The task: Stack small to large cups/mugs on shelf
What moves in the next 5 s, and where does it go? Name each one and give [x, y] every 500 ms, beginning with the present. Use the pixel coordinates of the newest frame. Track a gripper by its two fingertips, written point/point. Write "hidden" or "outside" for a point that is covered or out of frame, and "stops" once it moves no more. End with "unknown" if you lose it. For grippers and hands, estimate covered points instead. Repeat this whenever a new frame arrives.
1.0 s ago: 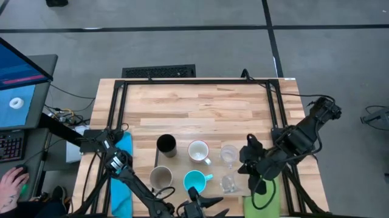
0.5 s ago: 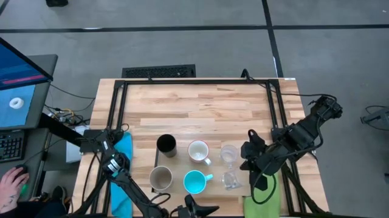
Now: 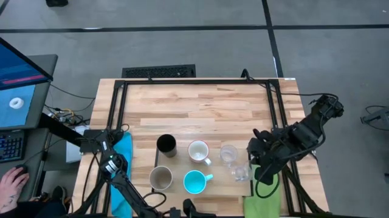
clear glass mug: [241, 173] [238, 176] [234, 178] [230, 181] [232, 179] stops
robot's left gripper: [216, 217]/outside [201, 216]/outside [191, 216]/outside outside outside [167, 206]/outside [119, 130]/[122, 143] [109, 105]/[108, 115] [129, 133]/[124, 138] [105, 155]/[97, 161] [121, 164]/[114, 170]
robot's right gripper: [252, 162]/[252, 162] [253, 170]/[253, 170] [244, 171]/[244, 171] [239, 173]/[239, 172] [237, 175]/[240, 169] [239, 177]/[241, 169] [276, 122]/[275, 114] [281, 99]/[282, 92] [271, 109]/[272, 103] [261, 125]/[262, 119] [255, 132]/[256, 127]

